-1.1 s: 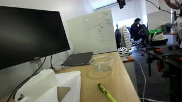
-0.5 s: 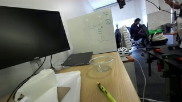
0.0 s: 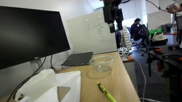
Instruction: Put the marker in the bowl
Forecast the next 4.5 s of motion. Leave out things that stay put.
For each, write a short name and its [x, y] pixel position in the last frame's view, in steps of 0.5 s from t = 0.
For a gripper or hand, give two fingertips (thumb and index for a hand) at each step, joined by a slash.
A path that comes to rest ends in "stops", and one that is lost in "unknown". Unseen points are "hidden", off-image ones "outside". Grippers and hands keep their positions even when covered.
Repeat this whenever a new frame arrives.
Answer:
yellow marker: [107, 93] [107, 93] [107, 93] [107, 93] [105, 95] [99, 87] [92, 62] [97, 54] [101, 58] [100, 63]
white handheld controller: [171, 6] [173, 11] [174, 13] [175, 13] [175, 12] [169, 8] [163, 10] [164, 12] [165, 11] [164, 8]
operator's hand: [170, 7]/[166, 9] [172, 12]/[167, 14] [173, 14]/[168, 17] [174, 13]/[169, 16] [175, 13]/[170, 16] [169, 8]/[164, 11] [163, 10]/[159, 13] [163, 12]/[159, 15] [166, 11]/[161, 14] [165, 8]/[160, 11]
gripper: [120, 31]/[113, 33] [112, 61]/[96, 67] [107, 79]/[91, 87] [103, 86]/[94, 91] [100, 88]/[97, 90] [93, 79]/[91, 80] [90, 58]/[88, 58] [96, 49]/[94, 50] [102, 54]/[100, 55] [104, 50]/[95, 52]

